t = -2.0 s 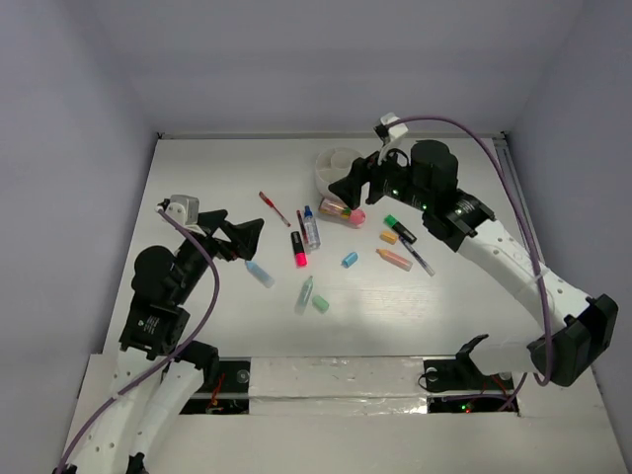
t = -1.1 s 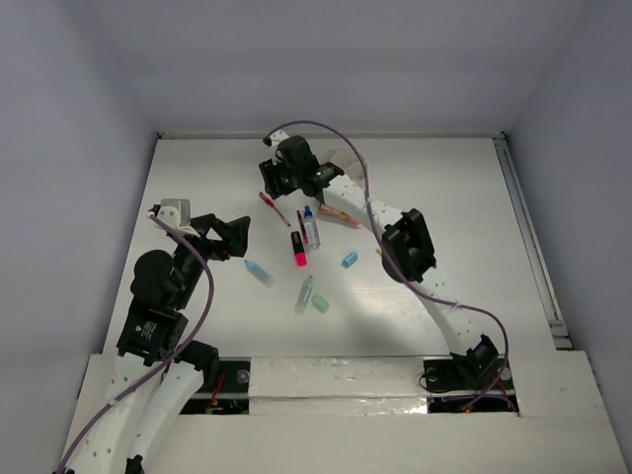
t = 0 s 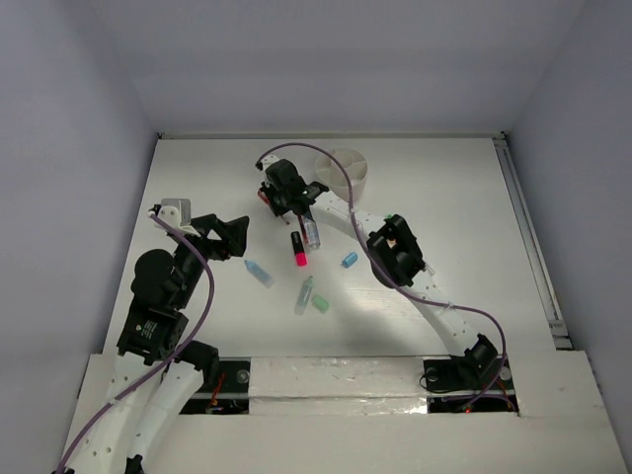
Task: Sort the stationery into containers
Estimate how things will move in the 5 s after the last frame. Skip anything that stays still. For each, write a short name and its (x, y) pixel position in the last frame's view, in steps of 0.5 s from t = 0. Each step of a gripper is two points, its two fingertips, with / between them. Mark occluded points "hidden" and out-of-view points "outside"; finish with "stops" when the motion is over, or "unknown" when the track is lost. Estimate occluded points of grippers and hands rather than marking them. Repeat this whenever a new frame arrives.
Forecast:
red pen with clear barrel: (274, 207) (266, 178) (283, 182) (279, 188) (279, 192) (278, 195) (299, 207) (307, 204) (310, 201) (322, 184) (359, 170)
robot's left gripper: (217, 214)/(247, 216) (226, 214)/(249, 215) (265, 216)/(278, 218) (277, 213)/(286, 214) (287, 212)/(289, 212) (284, 218)/(286, 218) (300, 231)/(301, 232) (307, 224)/(308, 226) (307, 224)/(309, 226) (297, 213)/(318, 231) (278, 203)/(307, 219)
robot's right gripper: (272, 207)/(272, 207) (266, 176)/(266, 176) (283, 179)/(283, 179) (279, 186)/(279, 186) (275, 193)/(275, 193) (273, 206)/(286, 197) (284, 183)/(304, 166) (292, 192)/(312, 179) (296, 195)/(303, 190) (305, 179)/(308, 178) (368, 143)/(371, 144)

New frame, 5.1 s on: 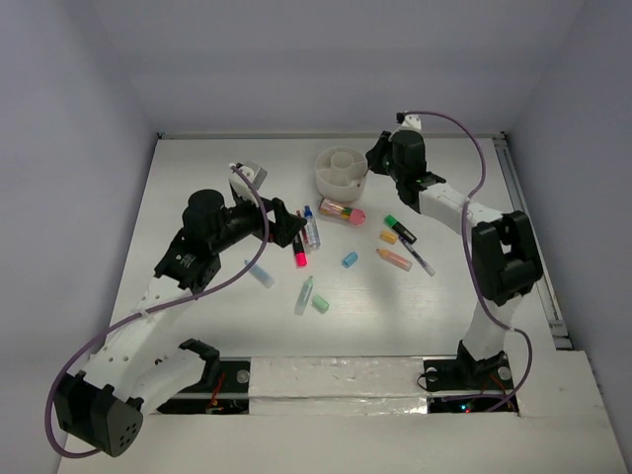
dark red pen with clear cap: (302, 230) (302, 230) (302, 230) (302, 230) (302, 230) (302, 230) (302, 230) (303, 230) (305, 229) (304, 209) (296, 181)
clear spray bottle with blue cap: (311, 228) (311, 228) (311, 228) (311, 228) (311, 228) (311, 228) (311, 228) (313, 228) (321, 227) (328, 224) (328, 224)
robot's left gripper: (277, 203)/(306, 219) (278, 204)/(307, 221) (278, 204)/(307, 221) (278, 204)/(307, 221) (277, 203)/(306, 220) (244, 193)/(276, 203) (231, 191)/(264, 198) (231, 192)/(265, 199) (232, 192)/(264, 199) (247, 195)/(265, 200) (278, 210)/(294, 216)
robot's right gripper: (369, 152)/(372, 153) (371, 148)/(374, 148) (368, 133)/(371, 134) (361, 141)/(370, 142) (360, 142)/(366, 143) (291, 189)/(291, 189) (289, 207)/(297, 204) (296, 213)/(301, 211) (297, 213)/(298, 212) (292, 184)/(294, 184) (293, 148)/(295, 148)

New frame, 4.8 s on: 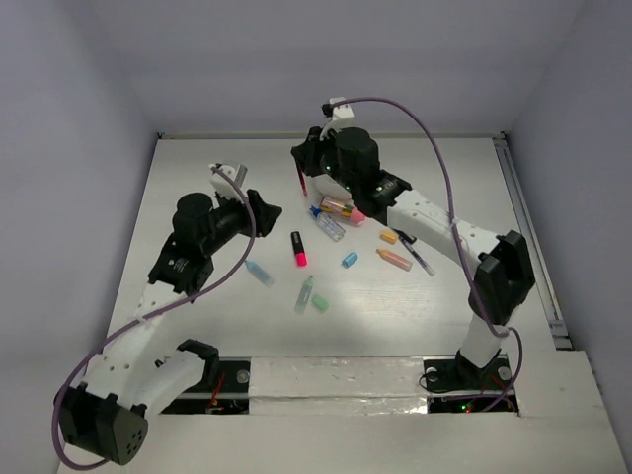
dark red pen with clear cap: (301, 179) (290, 184) (283, 200) (281, 202) (283, 206) (287, 211) (289, 210) (332, 184) (368, 162) (366, 161) (362, 164)
robot's left gripper: (267, 203)/(280, 208) (284, 207)/(299, 215) (287, 207)/(297, 212) (288, 210)/(290, 211) (293, 216)/(295, 217) (297, 222)/(299, 223) (287, 216)/(309, 230) (283, 214)/(308, 228) (277, 211)/(304, 224) stops
robot's right gripper: (294, 149)/(295, 148) (283, 156)/(284, 155) (273, 170)/(274, 170) (268, 180)/(280, 176) (279, 184)/(291, 179) (279, 187)/(282, 185) (283, 186)/(284, 186) (333, 160)/(334, 160) (379, 135)/(380, 135) (376, 131)/(378, 131) (361, 135)/(378, 138)

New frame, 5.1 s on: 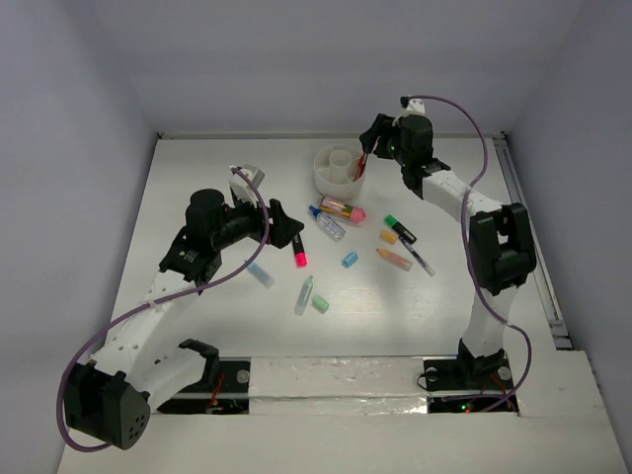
blue pen with clear cap: (417, 257) (417, 257) (417, 257) (389, 241) (361, 225) (333, 209) (297, 193) (288, 198) stops
robot's left gripper: (276, 211)/(304, 224) (274, 208)/(302, 223) (278, 210)/(305, 230) (279, 210)/(306, 230) (280, 210)/(306, 230) (289, 217)/(310, 231) (288, 216)/(306, 226) (286, 214)/(297, 219) (289, 216)/(292, 217) stops
robot's right gripper: (363, 136)/(379, 138) (404, 194)/(404, 194) (408, 243)/(421, 243) (409, 252)/(411, 252) (404, 249)/(406, 249) (331, 201)/(332, 201) (296, 182)/(297, 182) (286, 192)/(287, 192) (284, 195)/(285, 195) (280, 205)/(291, 200) (274, 182)/(284, 176)

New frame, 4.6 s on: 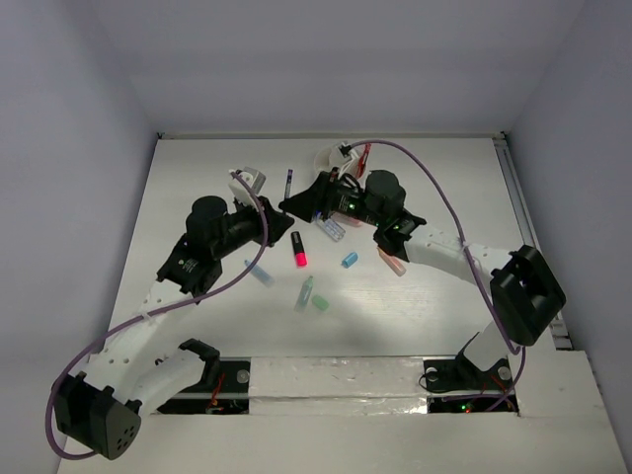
blue pen with clear cap: (286, 200) (289, 202) (291, 203) (331, 180) (366, 159) (361, 161) (358, 162) hidden (355, 162) stops
robot's left gripper: (291, 217)/(293, 218) (293, 219)/(295, 220) (282, 214)/(308, 228) (277, 211)/(306, 226) (273, 212)/(303, 226) (273, 213)/(303, 226) (273, 212)/(303, 226) (270, 211)/(301, 225) (243, 201)/(279, 212) stops
robot's right gripper: (279, 202)/(291, 197) (276, 182)/(282, 178) (281, 181)/(282, 181) (328, 149)/(329, 149) (370, 130)/(372, 130) (364, 135)/(366, 135) (354, 137)/(371, 138) (370, 150)/(370, 150) (290, 218)/(306, 211) (289, 233)/(306, 227) (288, 239)/(301, 233)

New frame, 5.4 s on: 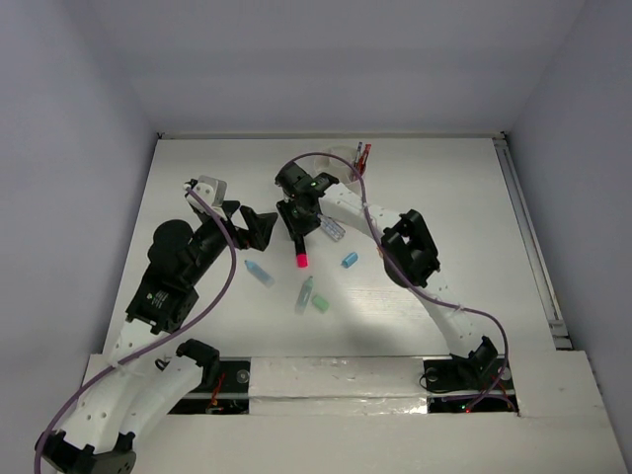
black highlighter with pink cap: (300, 250) (303, 249) (314, 214) (342, 145) (344, 158) (342, 167) (338, 177) stops
robot's left gripper: (239, 201)/(276, 213) (238, 201)/(275, 213) (239, 201)/(276, 213) (243, 202)/(279, 213) (244, 202)/(280, 212) (244, 202)/(280, 212) (243, 202)/(279, 212) (237, 201)/(273, 213) (237, 203)/(273, 219) (243, 206)/(278, 224) (246, 207)/(281, 226)
robot's right gripper: (293, 239)/(303, 235) (296, 238)/(303, 235) (286, 196)/(293, 194) (340, 124)/(348, 123) (345, 135)/(354, 135) (345, 145)/(353, 145) (331, 151)/(354, 150) (378, 179)/(379, 179) (391, 224)/(416, 239) (394, 214)/(413, 230) (393, 204)/(410, 212)

